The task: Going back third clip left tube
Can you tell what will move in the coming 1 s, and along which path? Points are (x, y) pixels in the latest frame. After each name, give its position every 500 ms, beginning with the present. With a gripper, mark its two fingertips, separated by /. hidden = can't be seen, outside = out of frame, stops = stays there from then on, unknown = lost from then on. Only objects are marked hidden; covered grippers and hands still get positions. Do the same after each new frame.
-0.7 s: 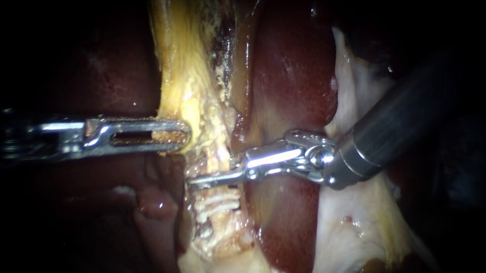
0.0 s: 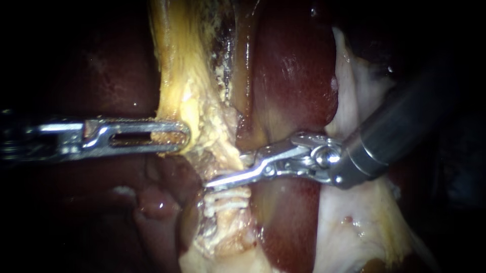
right gripper: (204, 185)/(208, 169) (238, 197)/(232, 161) (270, 193)/(261, 148)

